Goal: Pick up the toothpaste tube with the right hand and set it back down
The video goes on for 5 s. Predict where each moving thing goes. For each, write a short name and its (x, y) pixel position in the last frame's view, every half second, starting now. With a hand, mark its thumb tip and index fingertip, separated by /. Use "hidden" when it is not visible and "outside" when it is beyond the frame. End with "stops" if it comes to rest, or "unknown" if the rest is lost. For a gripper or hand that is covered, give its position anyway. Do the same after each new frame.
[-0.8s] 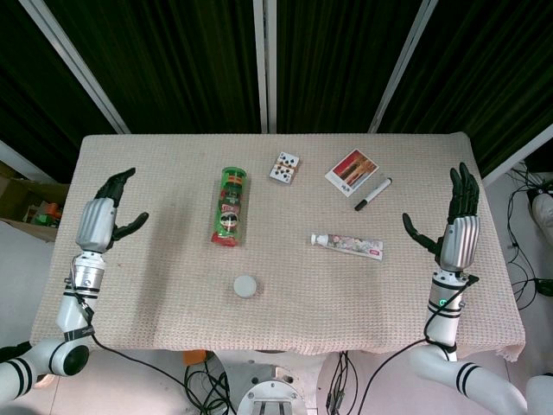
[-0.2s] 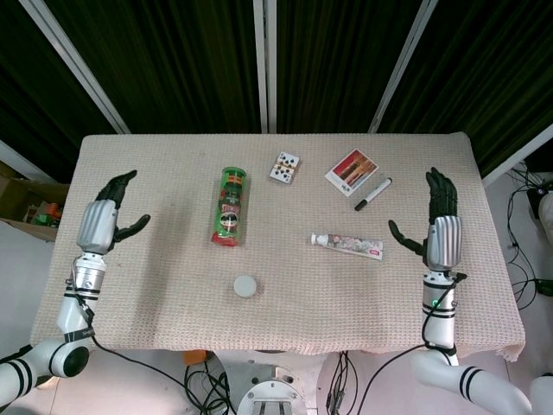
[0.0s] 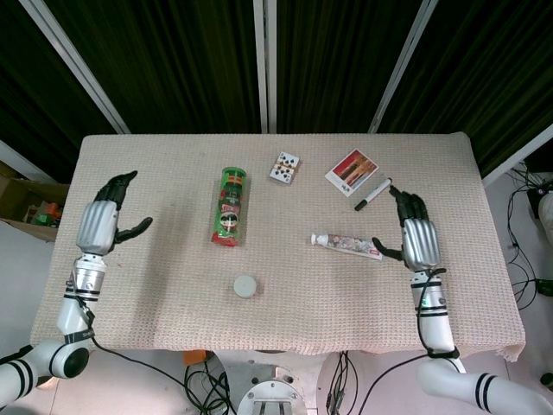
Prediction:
floral toothpaste tube: (348, 246) (348, 246) (348, 246) (348, 246) (348, 246) (347, 245) (345, 243) (343, 238) (340, 223) (304, 219) (279, 221)
left robot hand: (151, 219)/(137, 172) (150, 224)/(136, 176) (150, 225)/(136, 179) (148, 224)/(134, 178) (146, 223)/(131, 179) (145, 225)/(129, 180) (144, 226)/(128, 181) (143, 226)/(127, 181) (145, 224)/(130, 178) (178, 207)/(181, 163) (229, 204)/(235, 163)
right robot hand: (373, 239)/(391, 186) (353, 267)/(353, 222) (351, 261)/(353, 229) (352, 258)/(353, 234) (355, 256)/(356, 236) (354, 254)/(355, 236) (351, 252)/(352, 235) (350, 246)/(351, 231) (344, 233)/(347, 218) (307, 229)/(310, 213) (284, 231)/(287, 216)

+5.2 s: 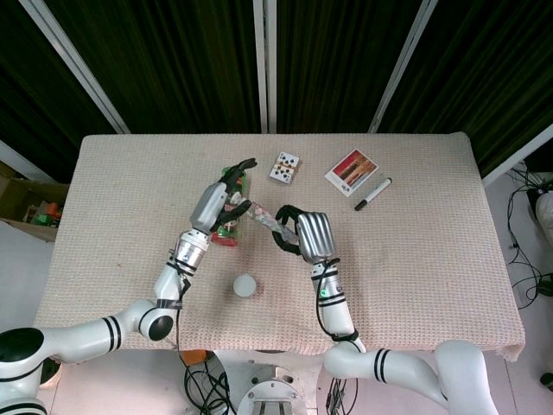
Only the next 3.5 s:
floral toothpaste tube: (269, 221) (270, 222) (268, 224) (270, 226) (271, 229) (302, 230) (318, 244) (325, 248)
left robot hand: (250, 202)/(257, 163) (246, 193)/(255, 156) (253, 192)/(268, 160) (264, 204)/(276, 167) (269, 211)/(283, 172) (221, 186)/(232, 148) (176, 191)/(181, 157) (145, 201)/(140, 164)
right robot hand: (275, 232)/(277, 217) (273, 231)/(276, 217) (268, 232)/(270, 218) (269, 232)/(271, 220) (270, 235)/(274, 227) (298, 235)/(304, 227) (318, 249)/(321, 239) (346, 255)/(352, 219)

